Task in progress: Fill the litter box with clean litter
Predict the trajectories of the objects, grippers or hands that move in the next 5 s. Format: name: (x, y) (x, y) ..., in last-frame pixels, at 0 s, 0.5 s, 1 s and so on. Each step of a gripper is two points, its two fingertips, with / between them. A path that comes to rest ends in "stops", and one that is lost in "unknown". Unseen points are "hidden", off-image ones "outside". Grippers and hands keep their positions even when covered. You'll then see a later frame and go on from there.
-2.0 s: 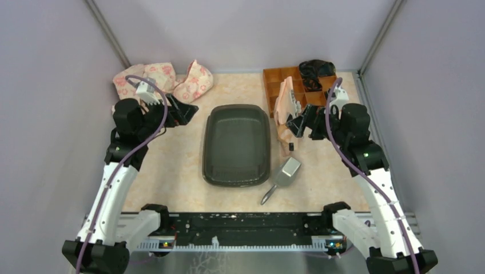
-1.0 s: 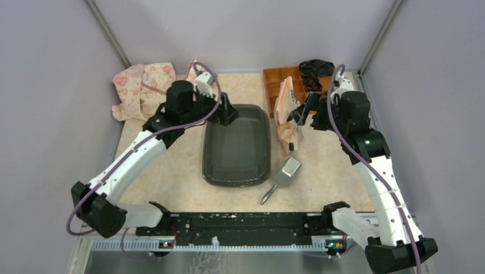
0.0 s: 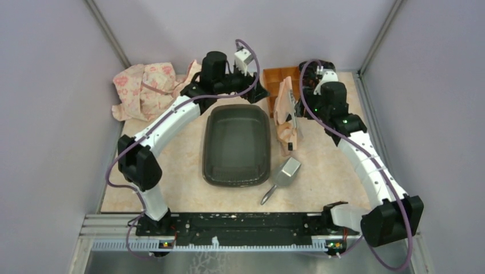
robot's left gripper: (257, 83)/(269, 93) (245, 81)/(258, 90) (263, 75)/(273, 86) (267, 76)/(276, 88) (273, 81)/(279, 89) (276, 93)/(280, 100) (281, 98)/(285, 105) stops
robot's right gripper: (296, 107)/(310, 107) (296, 104)/(311, 104) (291, 103)/(306, 103) (292, 103)/(303, 102) (293, 104)/(300, 104) stops

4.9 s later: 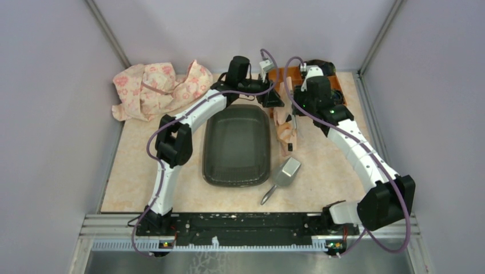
long metal bag clip: (295, 109) (295, 109) (295, 109) (294, 109) (296, 104) (304, 103) (323, 118) (323, 124) (321, 128) (318, 138) (317, 145)
robot's right gripper: (293, 106)/(300, 105) (294, 105)/(298, 105) (294, 105)/(298, 105) (294, 106)/(297, 105) (296, 101)/(299, 101) (305, 97)/(309, 97) (328, 112)/(331, 113) (326, 119)/(329, 119) (324, 122)/(327, 122) (318, 129)/(331, 133) (315, 131)/(328, 135)

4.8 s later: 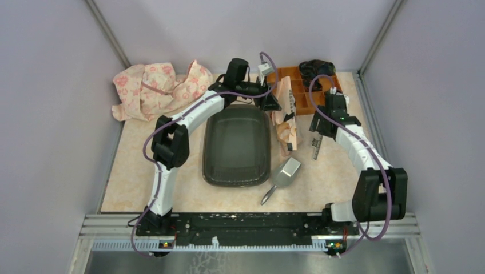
robot's left gripper: (278, 102)/(282, 109) (277, 100)/(281, 107) (275, 94)/(280, 101) (266, 87)/(274, 94) (256, 85)/(265, 89) (231, 91)/(240, 91) (227, 91)/(236, 90) (220, 92)/(228, 91) stops
robot's right gripper: (315, 129)/(331, 134) (315, 136)/(315, 136) (314, 137)/(314, 137) (309, 137)/(315, 139) (311, 123)/(320, 124) (271, 103)/(289, 97) (260, 91)/(275, 84) (270, 96)/(283, 90) (278, 98)/(289, 93) stops

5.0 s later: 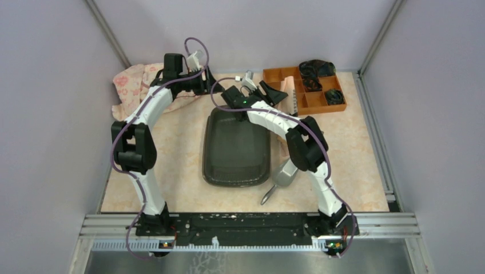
peach printed litter bag: (286, 115) (287, 114) (293, 115) (292, 116) (286, 117) (285, 117) (284, 111) (287, 101) (295, 101) (303, 100) (298, 110)
robot's left gripper: (217, 92)/(225, 90) (217, 92)/(225, 90) (233, 79)/(241, 79) (261, 77)/(270, 81) (273, 76)/(283, 89) (271, 74)/(279, 87) (251, 78)/(259, 90) (255, 73)/(261, 86) (259, 74)/(265, 87) (261, 76)/(267, 88) (263, 81)/(268, 93)
robot's right gripper: (279, 98)/(286, 93) (286, 89)/(295, 86) (297, 89)/(299, 88) (300, 95)/(300, 95) (285, 93)/(285, 93) (280, 95)/(280, 95) (286, 83)/(287, 83) (288, 68)/(288, 68) (288, 87)/(288, 87) (308, 62)/(308, 62) (298, 76)/(298, 76)

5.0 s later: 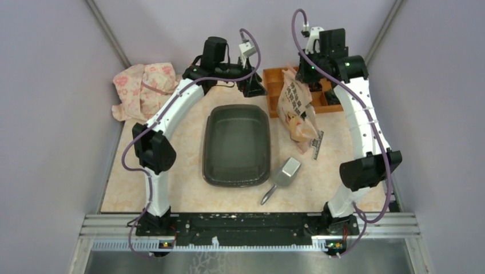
peach printed litter bag: (298, 111) (297, 111) (300, 118) (302, 125) (297, 123) (292, 122) (294, 118) (294, 115) stops
robot's left gripper: (263, 81)/(268, 93) (263, 85)/(268, 96) (266, 87)/(271, 99) (267, 89)/(273, 100) (267, 89)/(273, 101) (266, 92)/(272, 103) (264, 93)/(270, 105) (258, 93)/(266, 103) (234, 105)/(248, 116) (230, 111)/(244, 120) (230, 112)/(245, 121)
robot's right gripper: (297, 78)/(297, 78) (292, 82)/(292, 82) (302, 85)/(302, 85) (302, 90)/(302, 90) (293, 96)/(294, 96) (282, 98)/(286, 97) (280, 93)/(298, 90) (287, 106)/(306, 105) (276, 177)/(292, 178) (283, 179)/(295, 185) (283, 182)/(293, 188)

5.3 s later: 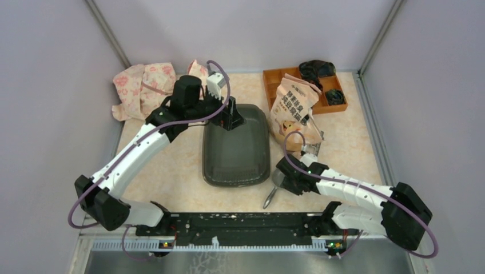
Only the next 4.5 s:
metal scoop: (280, 180) (280, 162) (277, 150) (274, 152) (271, 155) (268, 156) (270, 155) (264, 140) stops
robot's left gripper: (231, 112)/(246, 121) (235, 113)/(249, 122) (247, 121)/(254, 133) (251, 130)/(257, 141) (258, 138)/(261, 143) (262, 142)/(262, 142) (264, 141)/(264, 141) (262, 125)/(262, 125) stops
robot's right gripper: (284, 186)/(289, 188) (295, 179)/(295, 179) (289, 150)/(289, 150) (279, 150)/(279, 150) (278, 148)/(278, 148) (278, 148)/(278, 147) (277, 143)/(293, 134) (282, 158)/(295, 148) (278, 157)/(287, 150) (278, 152)/(281, 150)

